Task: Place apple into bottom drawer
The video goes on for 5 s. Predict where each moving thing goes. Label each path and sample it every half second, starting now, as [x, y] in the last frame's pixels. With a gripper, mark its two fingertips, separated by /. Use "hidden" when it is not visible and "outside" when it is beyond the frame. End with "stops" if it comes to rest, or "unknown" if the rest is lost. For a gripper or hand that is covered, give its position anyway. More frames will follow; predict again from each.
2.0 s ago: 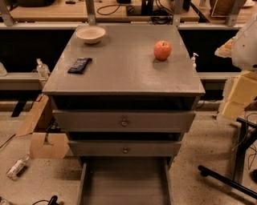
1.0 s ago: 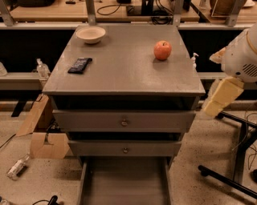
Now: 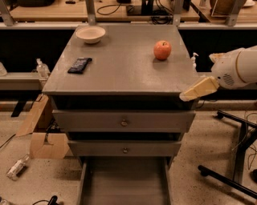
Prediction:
gripper with yellow fingers: [181, 97]/[186, 91] [174, 81]/[180, 77] [171, 74]/[177, 71] [170, 70]/[176, 66] [164, 61]/[170, 58] [158, 53]/[164, 49] [153, 50]/[160, 46] [148, 50]/[155, 46] [146, 50]/[153, 45] [149, 52]/[155, 47] [150, 52]/[156, 47]

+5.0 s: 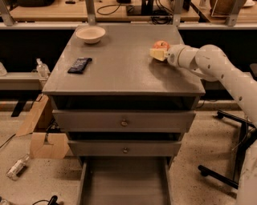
red apple: [161, 50] [162, 45] [163, 39] [177, 62] [191, 84] [199, 101] [198, 105] [183, 127] [167, 152] [155, 171] [150, 175]
gripper with yellow fingers: [150, 52]/[156, 47] [150, 48]/[157, 41] [151, 43]/[158, 36] [164, 67]/[172, 57] [177, 91]/[186, 78] [185, 108]/[195, 94] [184, 113]/[194, 97] [170, 136]/[181, 118] [155, 161]/[166, 141] [144, 179]/[153, 160] [141, 184]/[149, 165]

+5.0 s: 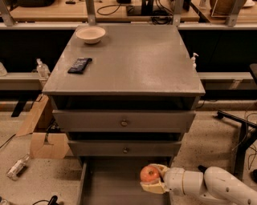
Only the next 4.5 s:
red apple: [150, 175] [147, 175] [148, 174] [148, 175] [143, 178] [139, 180] [138, 181] [137, 181] stops
gripper with yellow fingers: [141, 184]/[149, 165] [138, 183]/[146, 166] [141, 181]/[148, 167] [140, 181]/[147, 168] [136, 184]/[143, 171] [132, 186]/[140, 174] [131, 187]/[139, 175] [131, 187]/[138, 175] [130, 188]/[138, 175] [129, 189]/[137, 175]

